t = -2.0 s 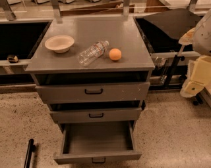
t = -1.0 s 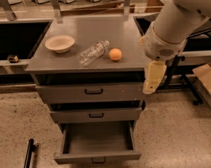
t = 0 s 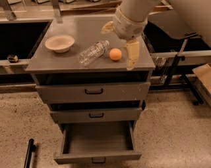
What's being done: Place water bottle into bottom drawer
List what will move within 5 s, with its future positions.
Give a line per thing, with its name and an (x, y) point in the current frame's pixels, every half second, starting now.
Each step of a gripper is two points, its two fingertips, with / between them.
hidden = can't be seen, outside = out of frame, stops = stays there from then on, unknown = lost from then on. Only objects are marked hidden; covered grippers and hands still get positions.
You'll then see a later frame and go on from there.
clear plastic water bottle: (93, 53) (93, 53) (93, 53) (93, 53) (93, 53) (92, 51) (93, 45) (101, 46) (118, 72) (117, 91) (118, 99)
white robot gripper with yellow fingers: (102, 32)/(130, 69) (84, 36)/(116, 65) (75, 42)/(107, 64) (73, 49)/(100, 65) (78, 53)/(95, 63) (79, 52)/(91, 61) (80, 45)/(91, 56) (87, 45)/(98, 58) (105, 70)/(112, 82) (106, 87)/(110, 98) (106, 95)/(110, 106)

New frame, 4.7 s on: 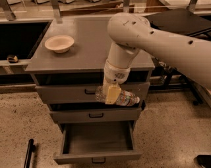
clear plastic water bottle: (117, 97) (118, 106) (116, 128) (116, 126) (115, 129) (105, 131) (102, 133) (102, 134) (105, 137) (108, 139) (106, 142)
white robot gripper with yellow fingers: (106, 93)/(109, 104) (106, 102)/(110, 113) (106, 123)/(110, 134) (106, 122)/(110, 132) (106, 123)/(109, 134) (97, 127)/(100, 136) (95, 130)/(98, 138) (95, 131)/(98, 139) (98, 133)/(100, 141) (101, 135)/(102, 143) (105, 134)/(105, 149)

